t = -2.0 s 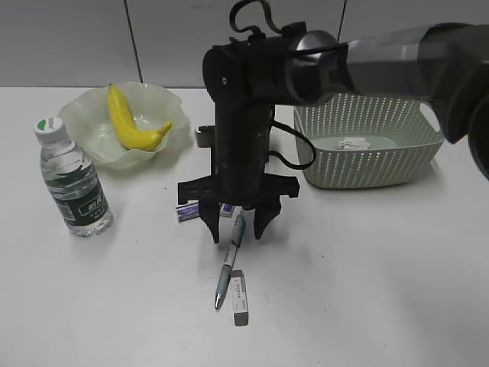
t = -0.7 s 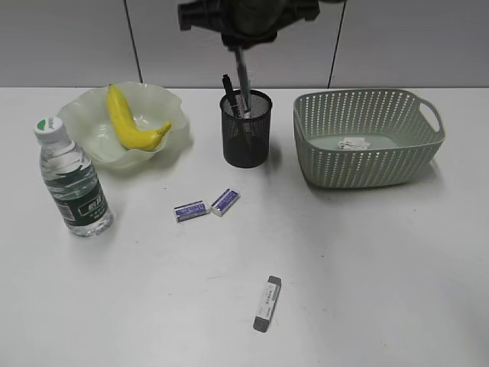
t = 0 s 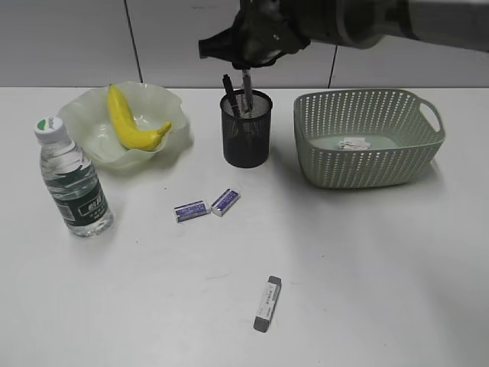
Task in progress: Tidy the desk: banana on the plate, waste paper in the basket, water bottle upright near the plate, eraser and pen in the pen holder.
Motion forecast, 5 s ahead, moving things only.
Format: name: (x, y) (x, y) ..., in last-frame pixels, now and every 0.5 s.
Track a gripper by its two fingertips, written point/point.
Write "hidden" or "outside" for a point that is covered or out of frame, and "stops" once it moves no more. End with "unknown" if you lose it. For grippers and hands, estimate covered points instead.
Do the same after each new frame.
grey-blue ballpoint pen: (248, 106) (248, 116) stops
small blue-and-white eraser: (192, 211) (192, 211) (192, 211) (192, 211) (192, 211) (192, 211) (192, 211) (192, 211) (192, 211) (191, 201) (191, 194)
robot's left gripper: outside outside outside outside outside outside (139, 146)/(159, 156) (183, 159)/(195, 178) (184, 193)/(193, 212) (188, 204)/(192, 212) (211, 126)/(217, 133)
robot's right gripper: (242, 55)/(250, 55) (235, 80)/(260, 78) (265, 61)/(295, 55) (427, 178)/(451, 166) outside stops

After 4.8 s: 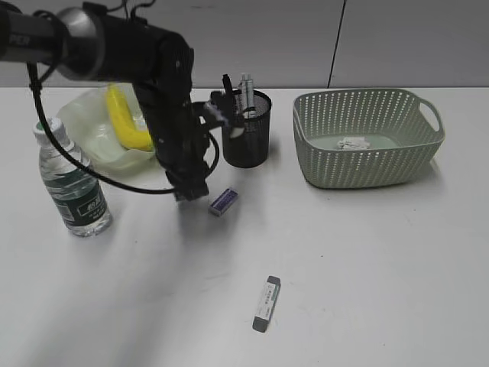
robot's left gripper: (190, 185)/(194, 194) (244, 74)/(253, 80) (248, 89)/(257, 95) (242, 82)/(259, 93) (213, 6)/(235, 18) outside outside stops
robot's right gripper: outside outside outside outside outside outside outside outside (379, 154)/(400, 147) (264, 246)/(290, 247) (242, 285)/(278, 284)

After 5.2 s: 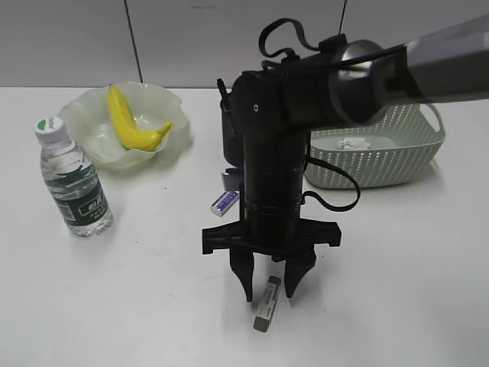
long grey eraser: (267, 304) (269, 298) (260, 237) (244, 127) (247, 101) (244, 121) (244, 133) stops
robot's left gripper: outside outside outside outside outside outside outside outside outside outside (146, 140)/(168, 150)
robot's right gripper: (250, 292)/(286, 291) (259, 308)/(283, 306) (245, 259)/(258, 257) (241, 106)/(253, 104) (244, 85)/(255, 84) (233, 94)/(252, 90) (285, 62)/(307, 56) (437, 141)/(461, 132) outside stops

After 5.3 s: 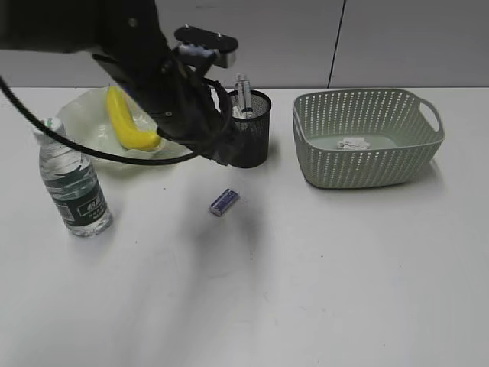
small blue-and-white eraser: (225, 202) hidden hidden (233, 170) hidden hidden hidden hidden hidden hidden hidden
robot's left gripper: (204, 149)/(226, 158) (215, 191)/(235, 201) (218, 201)/(226, 206) (241, 104)/(252, 107) (244, 93)/(254, 94) (237, 88)/(257, 89) outside outside outside stops

